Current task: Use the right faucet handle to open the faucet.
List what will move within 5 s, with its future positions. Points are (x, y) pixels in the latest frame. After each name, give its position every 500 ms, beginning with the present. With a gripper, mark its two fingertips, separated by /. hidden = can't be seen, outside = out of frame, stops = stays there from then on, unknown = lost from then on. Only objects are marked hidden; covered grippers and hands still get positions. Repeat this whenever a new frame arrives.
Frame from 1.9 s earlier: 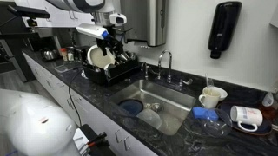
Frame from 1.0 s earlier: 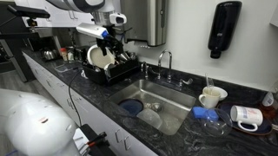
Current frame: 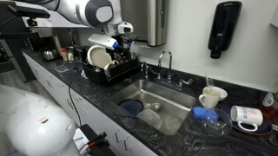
gripper: (126, 64)/(114, 60) (137, 66)/(125, 63) (146, 67)/(135, 65) (155, 68)/(142, 68) (160, 65)/(146, 67) (166, 61)/(153, 64) (172, 65)/(160, 68) (185, 68)/(173, 73) (188, 68)/(176, 74) (189, 70)/(177, 75) (187, 72)/(176, 78)

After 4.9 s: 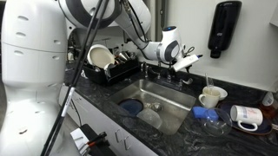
gripper: (187, 72)/(176, 78) (189, 71)/(179, 78) (196, 76)/(186, 83) (195, 81)/(185, 86) (194, 83)/(186, 86) (193, 85)/(191, 86) (191, 87)/(191, 87) (190, 87)/(190, 87) (182, 88)/(182, 88) (179, 84)/(178, 84) (189, 79)/(183, 81)

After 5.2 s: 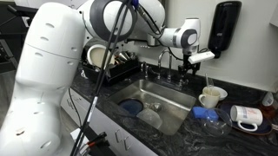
gripper: (193, 77)/(184, 80) (197, 73)/(185, 77) (192, 75)/(181, 79) (188, 79)/(177, 82) (188, 81)/(178, 84) (186, 82)/(181, 84) (184, 83)/(183, 83) (184, 83)/(182, 84) (182, 84)/(181, 84) (178, 83)/(176, 83) (189, 77)/(181, 80)

